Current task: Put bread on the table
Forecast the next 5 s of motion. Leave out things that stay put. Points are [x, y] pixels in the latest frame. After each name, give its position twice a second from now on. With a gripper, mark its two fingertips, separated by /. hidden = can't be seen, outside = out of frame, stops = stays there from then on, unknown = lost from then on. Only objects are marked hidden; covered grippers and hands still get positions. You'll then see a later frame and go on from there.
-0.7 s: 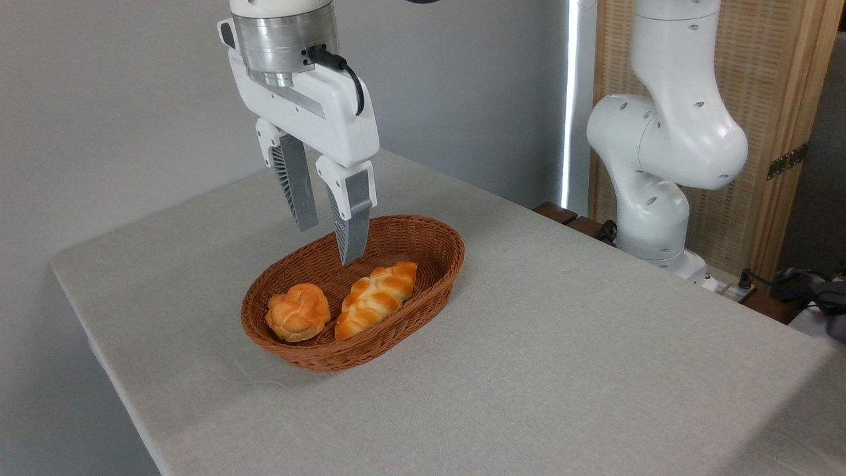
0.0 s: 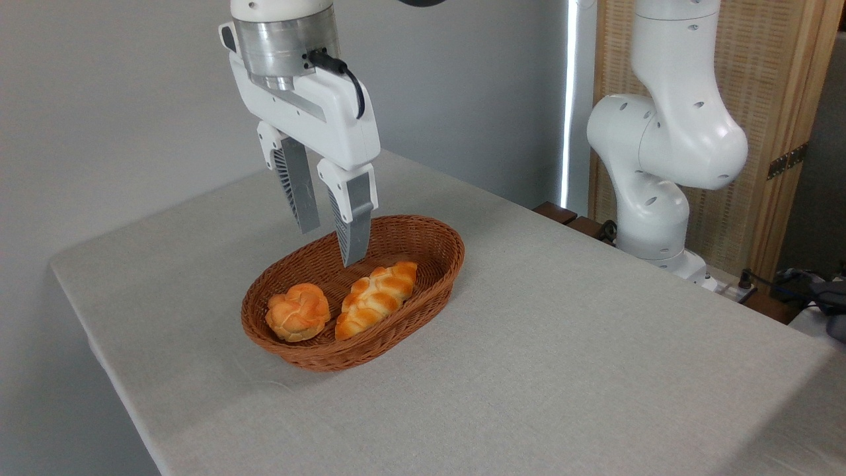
round knotted bread roll: [297, 312] [297, 312] [297, 312] [297, 312] [298, 314] [300, 315] [300, 315] [302, 313] [310, 307] [319, 300] [347, 347]
robot gripper: [308, 233]/[349, 266] [298, 244]/[330, 278] [297, 250]/[322, 282] [297, 264]/[316, 296] [295, 284]/[310, 317] [297, 298]/[311, 329] [302, 304]/[313, 329] [306, 306]/[314, 325] [313, 297]/[321, 315] [321, 287]/[329, 305] [349, 332]/[358, 353]

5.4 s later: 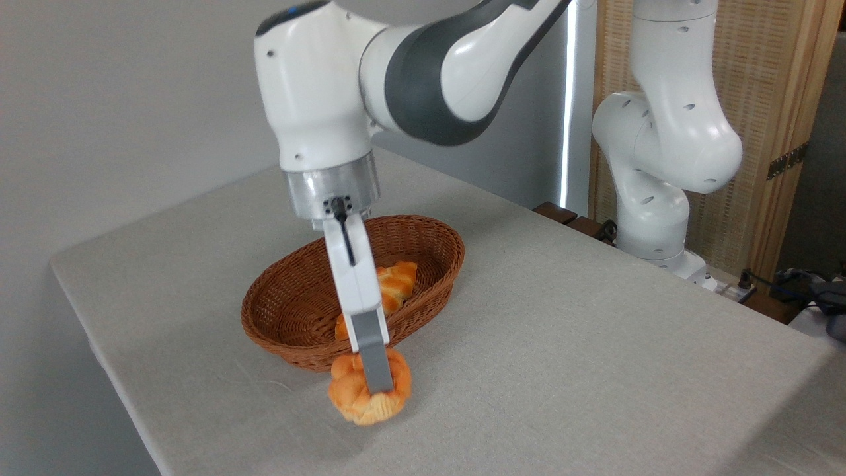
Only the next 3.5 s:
round knotted bread roll: [370, 385] [366, 407] [370, 420] stops
robot gripper: [371, 369]/[381, 391] [366, 391]/[375, 415] [352, 379]/[373, 420] [330, 328]/[366, 363] [320, 256]/[365, 287] [322, 240]/[365, 270] [318, 231]/[360, 265] [317, 231]/[360, 264]

